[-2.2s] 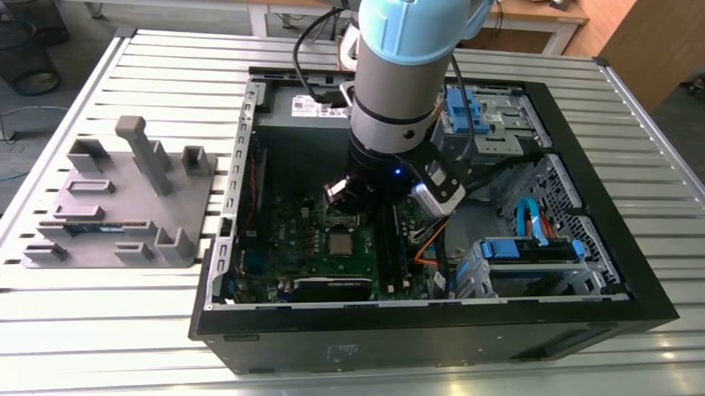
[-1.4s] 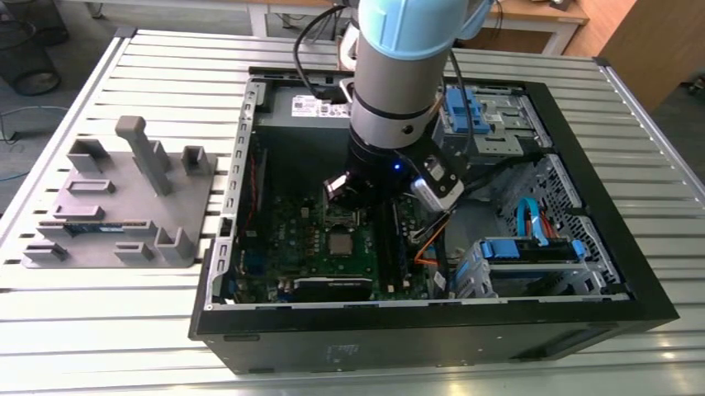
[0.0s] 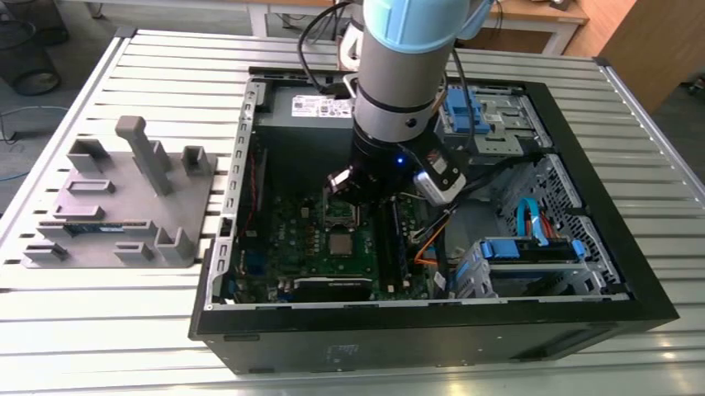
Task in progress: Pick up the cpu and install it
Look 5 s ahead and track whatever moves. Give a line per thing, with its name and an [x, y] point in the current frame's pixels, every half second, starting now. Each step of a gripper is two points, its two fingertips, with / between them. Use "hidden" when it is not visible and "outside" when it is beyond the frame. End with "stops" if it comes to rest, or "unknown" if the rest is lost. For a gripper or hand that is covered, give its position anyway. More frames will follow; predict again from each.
gripper: [375, 215]/[375, 215] [375, 213]/[375, 213] [377, 211]/[377, 212] [379, 209]/[379, 209] [380, 207]/[380, 208] [379, 206]/[379, 206] [379, 205]/[378, 206] [378, 204]/[378, 204] stops

